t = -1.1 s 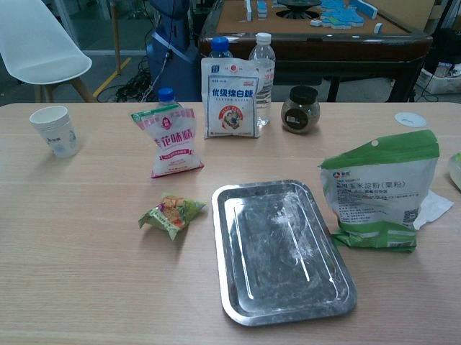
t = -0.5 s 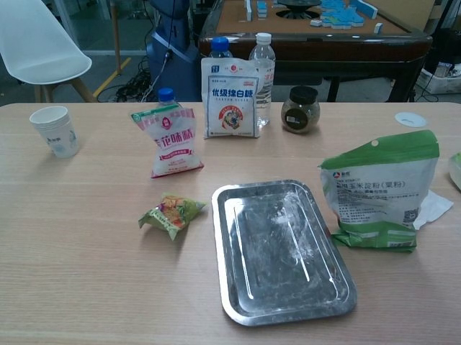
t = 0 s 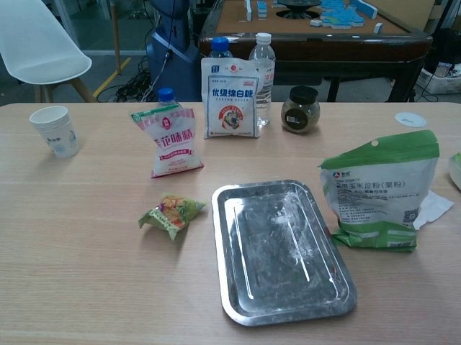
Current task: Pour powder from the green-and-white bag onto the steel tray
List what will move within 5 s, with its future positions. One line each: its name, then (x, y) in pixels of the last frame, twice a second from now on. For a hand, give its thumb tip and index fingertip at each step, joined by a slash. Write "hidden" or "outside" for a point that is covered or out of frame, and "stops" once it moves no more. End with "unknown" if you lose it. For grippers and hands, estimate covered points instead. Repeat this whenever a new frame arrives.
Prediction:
green-and-white powder bag: (380, 191) (380, 191) (380, 191) (374, 190) (374, 183) (361, 161) (333, 142) (330, 154) (334, 170) (328, 175) (322, 173)
five-fingered robot hand: outside (431, 239)/(422, 177) (397, 245)/(401, 193) (381, 227)/(389, 201) (391, 193)/(386, 184) (381, 166)/(373, 157) (354, 144)/(344, 137) (347, 154)/(337, 145) (354, 164)/(341, 157) (347, 165)/(333, 160) (341, 167)/(329, 158)

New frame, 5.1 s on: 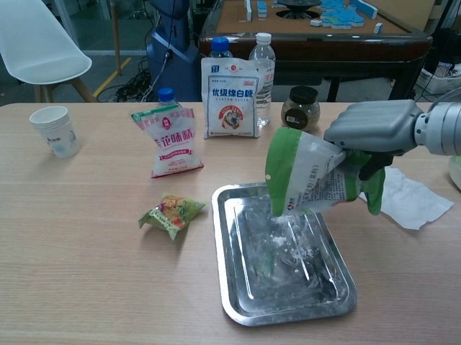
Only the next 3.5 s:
green-and-white powder bag: (321, 172) (346, 163) (365, 167) (373, 184) (376, 188) stops
five-fingered robot hand: (339, 167)/(328, 158) (362, 167)/(357, 158) (379, 175)/(376, 165) (373, 202)/(381, 177) (385, 202)/(391, 162) (395, 196)/(398, 148) outside outside

